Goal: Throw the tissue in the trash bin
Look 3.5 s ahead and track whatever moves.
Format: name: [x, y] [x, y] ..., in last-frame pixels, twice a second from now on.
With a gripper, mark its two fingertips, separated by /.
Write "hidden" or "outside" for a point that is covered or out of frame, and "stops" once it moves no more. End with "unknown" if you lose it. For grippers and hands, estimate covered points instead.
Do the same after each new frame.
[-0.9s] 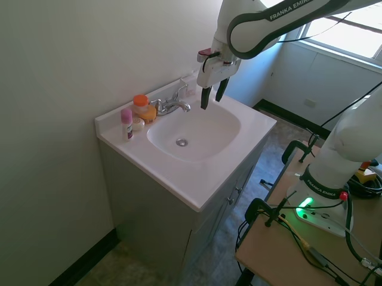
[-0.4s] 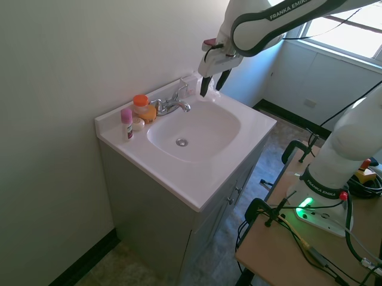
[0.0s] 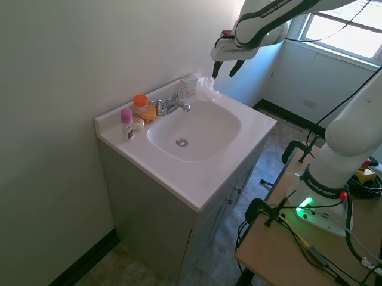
crumpled white tissue: [207, 90] [207, 90] [207, 90] [207, 91] [206, 90] [212, 90] [224, 91] [237, 92]
gripper: [231, 75]/[216, 77] [224, 84]/[209, 85] [219, 89]/[204, 90] [214, 92]/[201, 94] [211, 90]/[204, 90] [208, 84]/[207, 84] [233, 68]/[233, 68] [240, 92]/[240, 92]

